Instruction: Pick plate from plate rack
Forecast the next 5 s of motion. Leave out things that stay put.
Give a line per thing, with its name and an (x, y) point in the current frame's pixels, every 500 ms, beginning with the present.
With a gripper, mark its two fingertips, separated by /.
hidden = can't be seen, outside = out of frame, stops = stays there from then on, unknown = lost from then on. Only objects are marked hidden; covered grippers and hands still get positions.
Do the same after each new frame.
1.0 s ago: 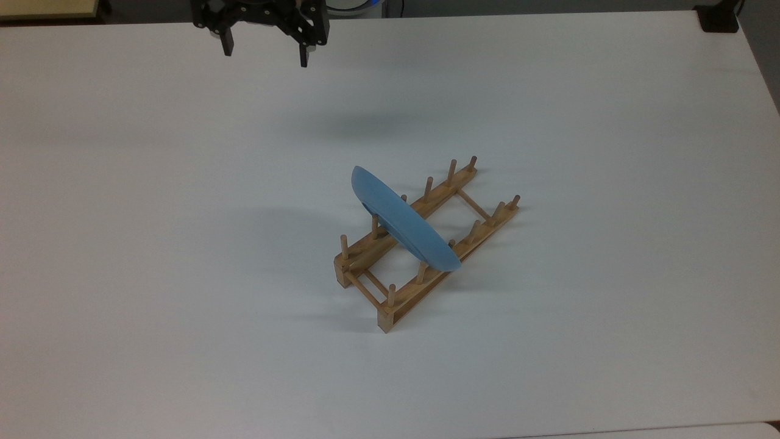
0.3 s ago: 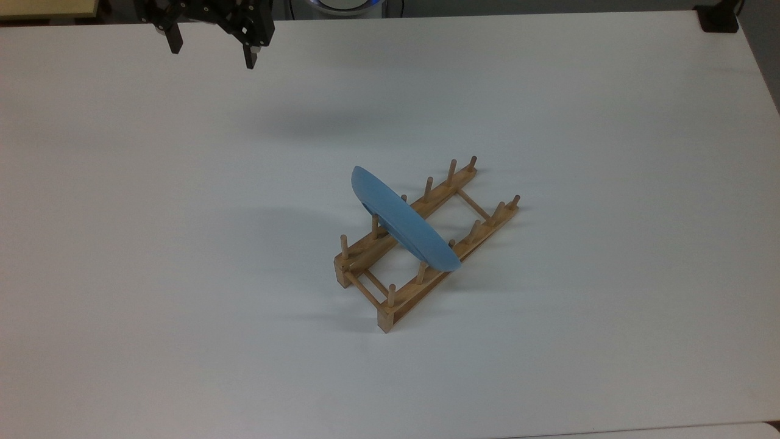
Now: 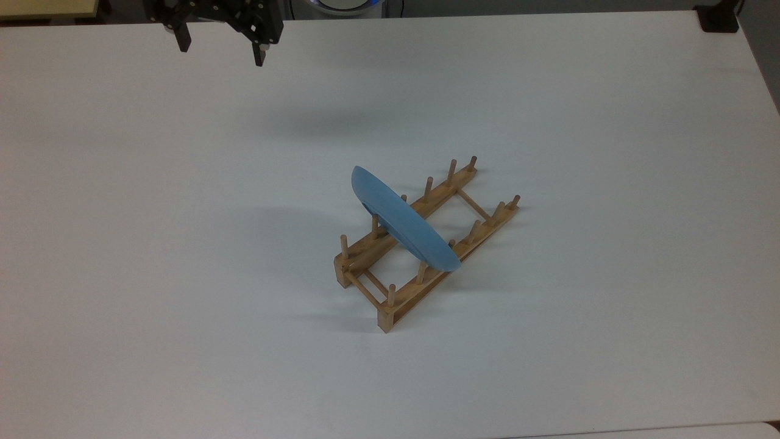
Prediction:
blue plate: (406, 220) (406, 220) (406, 220) (406, 220) (406, 220) (406, 220) (406, 220) (412, 222) (432, 230) (432, 216) (365, 145)
wooden plate rack: (424, 240) (424, 240) (424, 240) (424, 240) (424, 240) (424, 240) (424, 240) (431, 243) (450, 252) stops
gripper: (191, 49)/(258, 63) (197, 55)/(264, 68) (200, 58)/(267, 70) (213, 67)/(283, 78) (262, 117)/(337, 122) (340, 166)/(412, 165) (351, 207)/(408, 205) (382, 214)/(397, 213) (387, 203)/(394, 203) (381, 181)/(388, 181) (302, 104)/(309, 104)

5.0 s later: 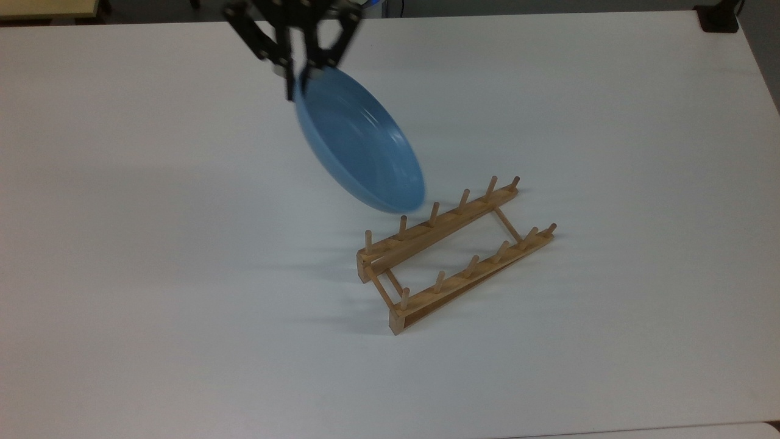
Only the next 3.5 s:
blue plate: (360, 139) (306, 104) (271, 120) (261, 161) (259, 176) stops
gripper: (294, 98)/(301, 98) (228, 65)/(234, 64) (210, 103)/(215, 102) (208, 163)/(213, 162) (204, 179)/(209, 179) (196, 186)/(222, 183) (168, 166)/(224, 161) (219, 82)/(283, 77)

